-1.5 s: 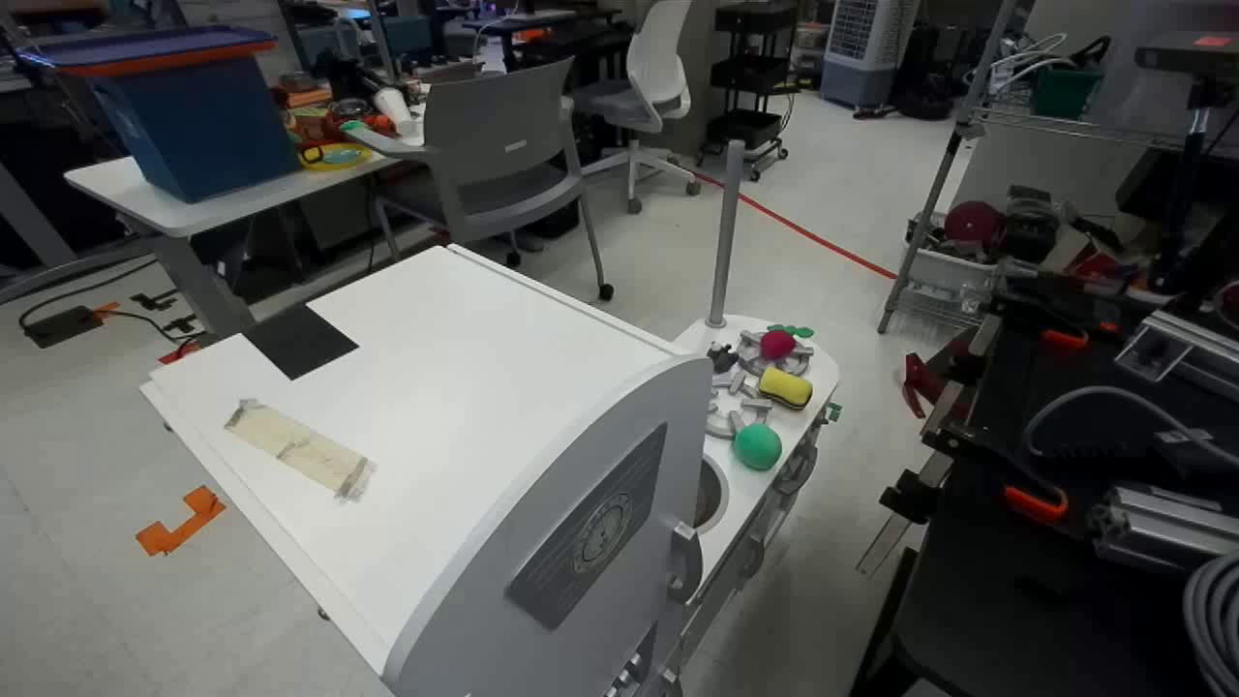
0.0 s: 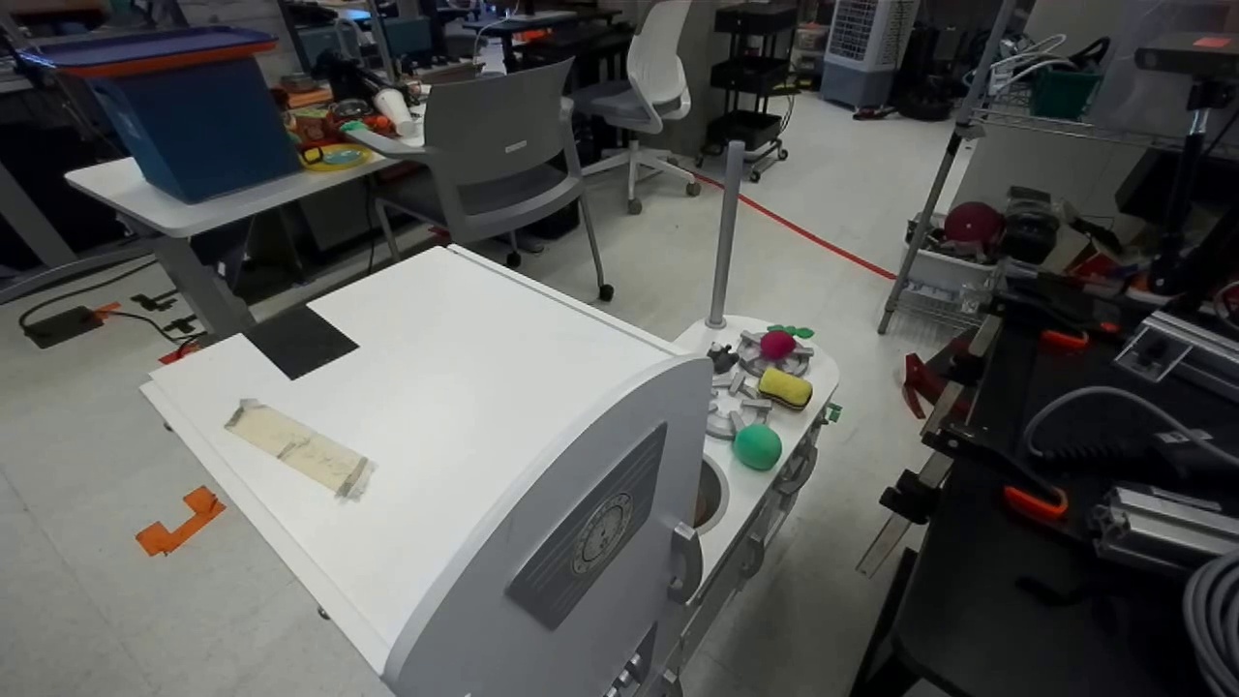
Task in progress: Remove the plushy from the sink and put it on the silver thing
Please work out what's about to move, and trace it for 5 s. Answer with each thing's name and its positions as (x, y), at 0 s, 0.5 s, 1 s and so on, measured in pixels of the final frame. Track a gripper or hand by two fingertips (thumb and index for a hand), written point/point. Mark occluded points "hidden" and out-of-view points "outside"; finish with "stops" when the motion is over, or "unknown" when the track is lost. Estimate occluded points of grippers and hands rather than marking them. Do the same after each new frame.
human hand: outside outside (1176, 119)/(1153, 126) (1181, 185)/(1161, 195) (1166, 259)/(1147, 270) (1157, 292)/(1137, 300) (1161, 294)/(1141, 302) outside outside outside outside
gripper: outside (913, 87)/(861, 104) (790, 197)/(737, 225) (729, 329)/(681, 358) (731, 393)/(687, 428) (733, 416)/(693, 453) (716, 448)/(679, 489) (690, 450)/(653, 490) (703, 475)/(665, 516) (694, 484)/(657, 522) (701, 472)/(666, 510)

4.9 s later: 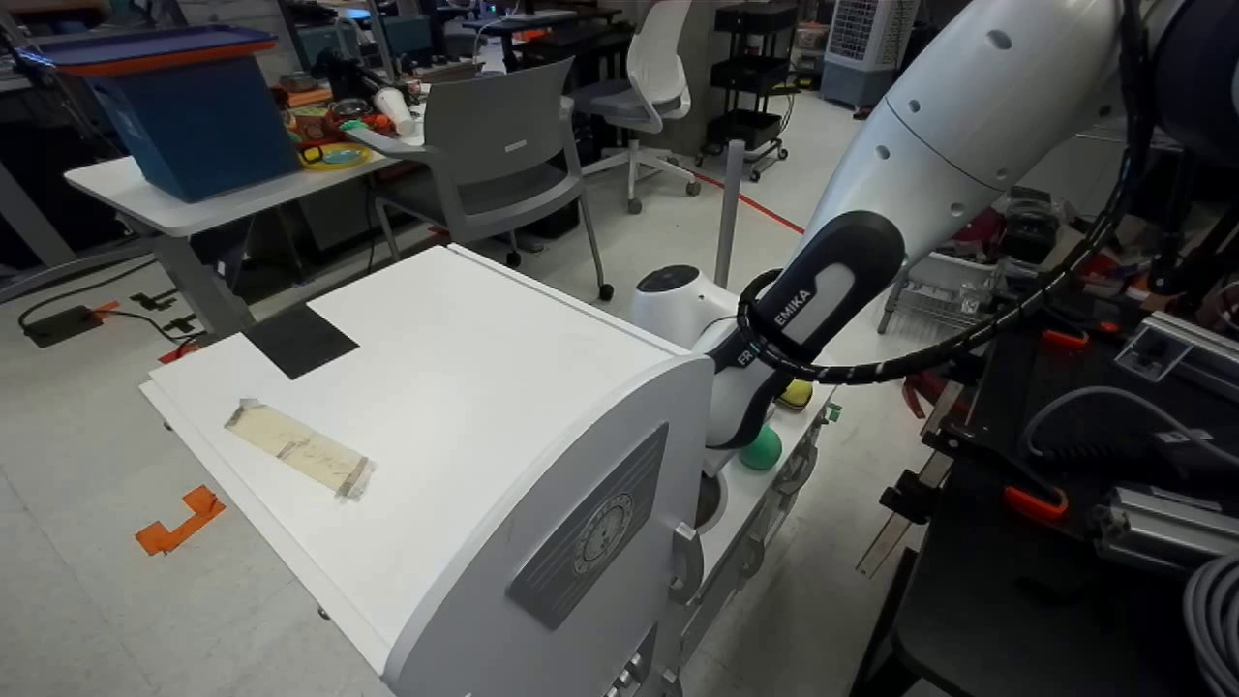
brown plush toy: (697, 498) (697, 498) (697, 498) (697, 495) (695, 485) hidden hidden (718, 374) (730, 389) stops
human hand: outside outside outside outside outside outside (1171, 232)/(1150, 242) (1151, 252)/(1130, 264) (1143, 281)/(1122, 289) outside outside
gripper: (699, 475)/(664, 512) (705, 469)/(671, 507) (706, 475)/(686, 498) (703, 475)/(696, 482) (710, 475)/(703, 482) (697, 455)/(689, 461) (704, 384)/(695, 388) (730, 367)/(721, 371) (743, 384)/(734, 387) (752, 381)/(718, 393) (760, 367)/(709, 387)

